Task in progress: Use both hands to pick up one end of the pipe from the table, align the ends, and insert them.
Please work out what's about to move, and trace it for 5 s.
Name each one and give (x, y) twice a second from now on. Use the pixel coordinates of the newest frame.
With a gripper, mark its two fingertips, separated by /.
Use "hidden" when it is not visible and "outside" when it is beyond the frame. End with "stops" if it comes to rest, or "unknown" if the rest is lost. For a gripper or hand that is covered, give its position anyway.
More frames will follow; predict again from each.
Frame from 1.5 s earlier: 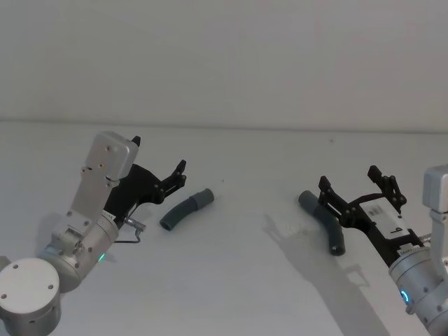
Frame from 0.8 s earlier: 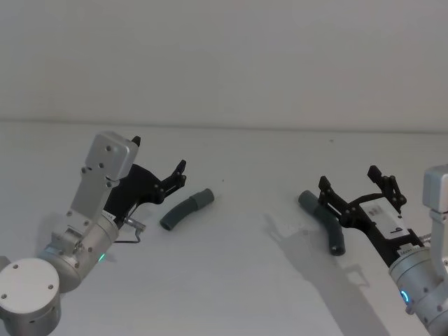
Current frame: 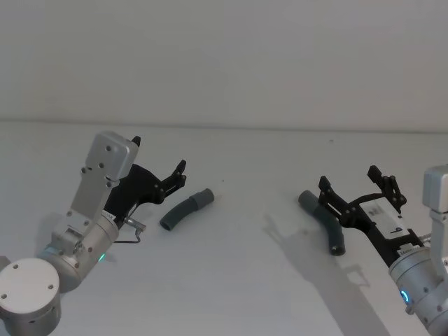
robot's left gripper: (138, 136)/(182, 161) (144, 137)/(186, 163) (153, 135)/(190, 165) (160, 142)/(193, 171) (164, 155)/(194, 183) (164, 162)/(192, 190) (168, 168)/(195, 194) (174, 173)/(201, 199) (179, 179)/(205, 204) (181, 181)/(207, 206) (187, 186)/(203, 202)

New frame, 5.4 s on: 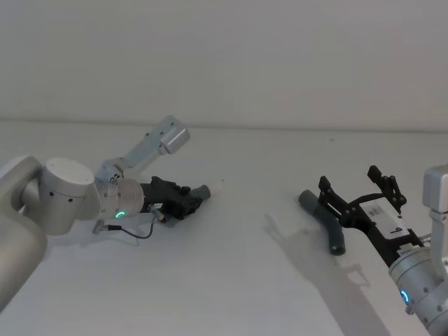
robot's right gripper: (325, 183)/(372, 172) (325, 183)/(372, 172) (321, 190)/(365, 178) (317, 203)/(358, 186) (316, 211)/(354, 190) (316, 215)/(352, 194) (312, 220)/(346, 201) (306, 223)/(339, 206) (305, 226)/(338, 210) (305, 228)/(338, 212) (309, 226)/(333, 215)

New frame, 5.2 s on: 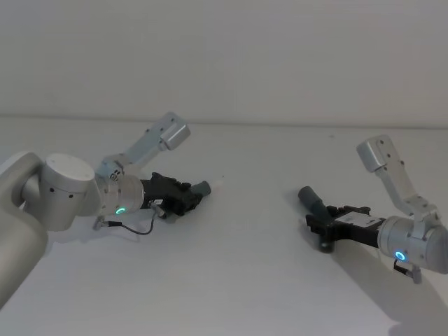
gray hose with white connector: (188, 196) (188, 196) (190, 187) (193, 178) (192, 173) (191, 176) (193, 184) (196, 191) (198, 198) (199, 204) (201, 207)
gray corrugated hose: (321, 217) (321, 220) (318, 209) (315, 198) (311, 193) (303, 208) (297, 227) (296, 232) (296, 230) (297, 228) (296, 225)
robot's left gripper: (190, 189)/(199, 198) (190, 189)/(199, 198) (191, 188)/(200, 197) (196, 166)/(205, 176) (197, 159)/(204, 171) (195, 162)/(201, 175) (198, 172)/(202, 187) (202, 182)/(204, 197) (206, 189)/(207, 205) (206, 193)/(207, 209) (208, 195)/(209, 211)
robot's right gripper: (312, 224)/(330, 216) (317, 223)/(326, 218) (315, 220)/(324, 216) (312, 199)/(321, 194) (307, 190)/(315, 183) (296, 208)/(302, 198) (290, 231)/(293, 219) (287, 235)/(291, 223) (287, 234)/(290, 222) (289, 229)/(292, 218) (289, 226)/(293, 215)

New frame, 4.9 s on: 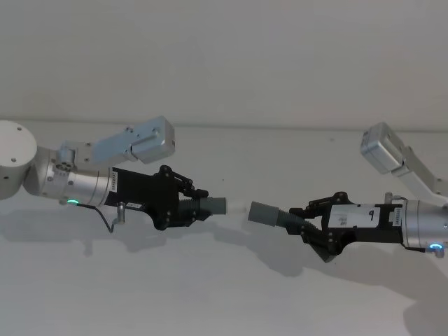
gray hose with white connector: (201, 207) (202, 209) (201, 207) (201, 209) (202, 211) (203, 214) (203, 216) (203, 217) (204, 218) (200, 216) (200, 214)
gray corrugated hose: (297, 225) (294, 225) (292, 223) (291, 224) (290, 226) (292, 227) (294, 229) (293, 231) (292, 234) (299, 235) (304, 237)
robot's left gripper: (208, 195)/(209, 211) (208, 197)/(209, 213) (208, 199)/(209, 215) (207, 200)/(208, 217) (208, 202)/(209, 218) (209, 203)/(210, 220) (210, 205)/(210, 221) (211, 205)/(211, 221) (211, 205)/(211, 222) (207, 204)/(208, 220) (207, 201)/(208, 218)
robot's right gripper: (289, 226)/(293, 215) (287, 226)/(291, 216) (286, 226)/(289, 216) (284, 228)/(287, 218) (283, 230)/(287, 220) (285, 230)/(288, 220) (286, 230)/(290, 220) (281, 231)/(284, 221) (282, 235)/(285, 225) (291, 235)/(294, 225) (298, 238)/(302, 228)

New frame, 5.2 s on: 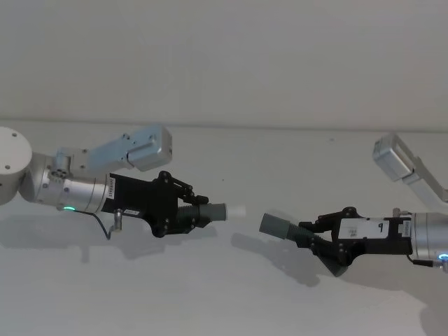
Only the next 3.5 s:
gray corrugated hose: (306, 239) (303, 239) (299, 239) (296, 237) (294, 234) (293, 232) stops
robot's right gripper: (298, 239)/(302, 229) (296, 240)/(299, 229) (292, 239)/(295, 229) (288, 239)/(291, 228) (286, 238)/(289, 227) (286, 236)/(289, 225) (285, 234)/(288, 224) (283, 232)/(286, 222)

